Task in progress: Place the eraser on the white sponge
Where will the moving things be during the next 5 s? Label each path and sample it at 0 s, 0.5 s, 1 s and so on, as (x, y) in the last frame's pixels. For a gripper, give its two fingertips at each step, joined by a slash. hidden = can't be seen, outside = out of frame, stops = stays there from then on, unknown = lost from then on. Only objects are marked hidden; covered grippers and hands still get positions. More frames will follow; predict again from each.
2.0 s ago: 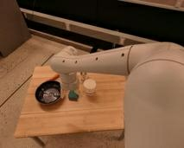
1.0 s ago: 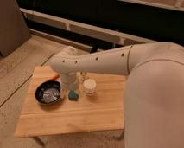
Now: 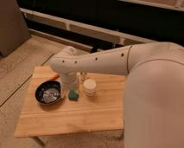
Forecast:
robot's right gripper: (65, 97)/(82, 95) (62, 91)/(79, 88) (61, 90)/(78, 86) (63, 88)/(80, 84) (66, 83)/(81, 80) (67, 79)/(81, 77) (67, 79)/(82, 76) (64, 75)/(78, 73) (63, 75)/(75, 71) (61, 75)/(74, 73) (62, 75)/(74, 73)

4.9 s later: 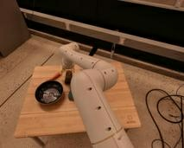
black eraser: (68, 78) (68, 78) (68, 78) (67, 75) (64, 74) (62, 74) (61, 76) (63, 87) (68, 89) (70, 91) (73, 92)
robot's right gripper: (62, 75)/(74, 73) (62, 77)/(74, 75) (65, 82)/(71, 80) (67, 75)/(68, 74) (66, 66)/(67, 65) (62, 72)/(63, 71) (61, 76)/(62, 75) (64, 88)/(65, 87) (69, 88)/(70, 87) (71, 90)/(72, 90) (74, 91)/(76, 90)

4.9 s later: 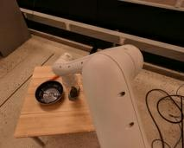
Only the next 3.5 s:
robot's right gripper: (74, 91)/(75, 90) (73, 90)/(74, 90) (74, 90)/(75, 90) (74, 92)/(75, 91) (75, 92)/(76, 91) (70, 94)/(79, 90) (68, 95)/(81, 89) (69, 95)/(81, 89)

